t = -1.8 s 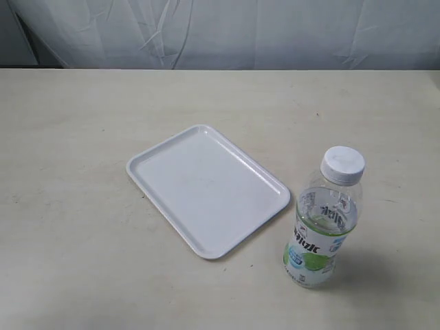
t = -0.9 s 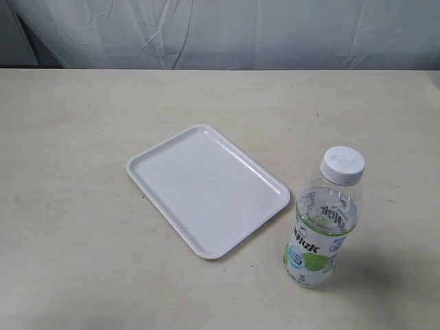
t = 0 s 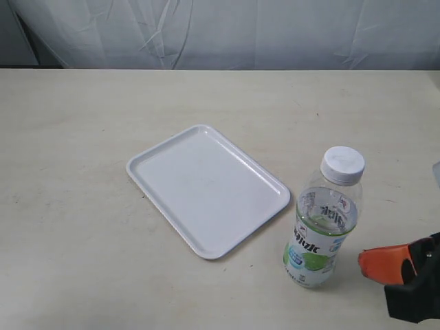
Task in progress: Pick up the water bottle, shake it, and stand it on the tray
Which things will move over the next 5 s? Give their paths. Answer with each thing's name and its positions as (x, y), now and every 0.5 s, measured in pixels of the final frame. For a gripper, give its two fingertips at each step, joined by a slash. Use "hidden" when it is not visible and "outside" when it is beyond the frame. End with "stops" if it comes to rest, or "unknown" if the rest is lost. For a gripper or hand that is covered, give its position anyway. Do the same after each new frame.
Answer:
clear water bottle with white cap: (324, 219) (324, 219) (324, 218) (323, 217) (322, 217) (311, 221) (297, 161) (296, 144) (310, 131) (303, 116) (297, 157)
robot's right gripper: (366, 265)/(366, 265) (351, 258)/(353, 258) (323, 244)/(379, 230) (307, 239)/(359, 219) (294, 234)/(343, 209) (285, 225)/(325, 203) (272, 151)/(318, 133) (251, 151)/(300, 134) (254, 161)/(303, 137) (235, 76)/(293, 63) (245, 122)/(302, 102)

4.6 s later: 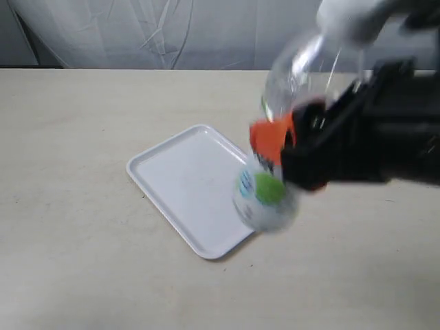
clear water bottle with white cap: (300, 113) (296, 168) (296, 146) (289, 122) (270, 122) (250, 126) (230, 137) (210, 147) (199, 147) (202, 146) (203, 146)
robot's right gripper: (246, 122)/(302, 103) (245, 136)/(301, 115) (289, 130)/(346, 112) (248, 136)/(302, 115) (232, 142)/(285, 118) (218, 145)/(273, 121) (196, 146)/(242, 120) (174, 154)/(212, 132) (179, 163)/(226, 142) (220, 172)/(237, 165) (284, 174)/(284, 174)

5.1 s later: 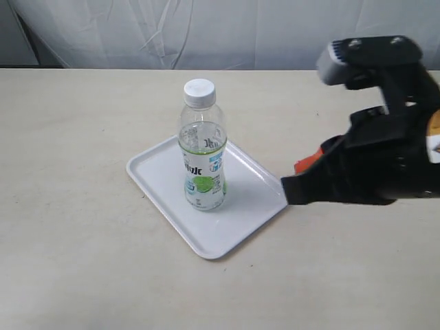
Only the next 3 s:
robot's right gripper: (301, 170)/(301, 170) (373, 206)/(373, 206) (430, 141)/(430, 141) outside outside stops

